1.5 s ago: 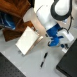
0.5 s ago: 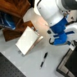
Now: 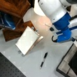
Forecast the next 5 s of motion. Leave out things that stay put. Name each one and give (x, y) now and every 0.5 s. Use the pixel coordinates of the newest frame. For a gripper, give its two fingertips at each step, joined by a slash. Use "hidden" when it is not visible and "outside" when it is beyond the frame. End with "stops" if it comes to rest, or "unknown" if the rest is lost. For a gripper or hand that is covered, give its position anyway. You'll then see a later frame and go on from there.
black jewelry box lid: (75, 63) (73, 63) (71, 63) (70, 63) stops
gripper: outside outside outside outside (67, 42)/outside (58, 46)/(67, 45) (57, 49)/(65, 48) (57, 51)/(66, 49) (59, 52)/(68, 50) (61, 53)/(69, 50) (62, 54)/(69, 51)

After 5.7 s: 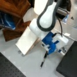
black jewelry box lid: (70, 63) (71, 62) (71, 61) (72, 61) (73, 62) (75, 63) (76, 66) hidden hidden hidden hidden
gripper: (65, 53)/(66, 53) (65, 52)/(65, 52) (66, 49)/(67, 49) (70, 48)/(70, 47) (73, 48)/(74, 47) (76, 47)/(76, 46) outside outside outside outside outside

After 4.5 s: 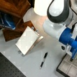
gripper: outside outside outside outside outside outside outside (76, 46)/outside (60, 38)/(67, 33) (51, 33)/(60, 32) (45, 30)/(54, 33)

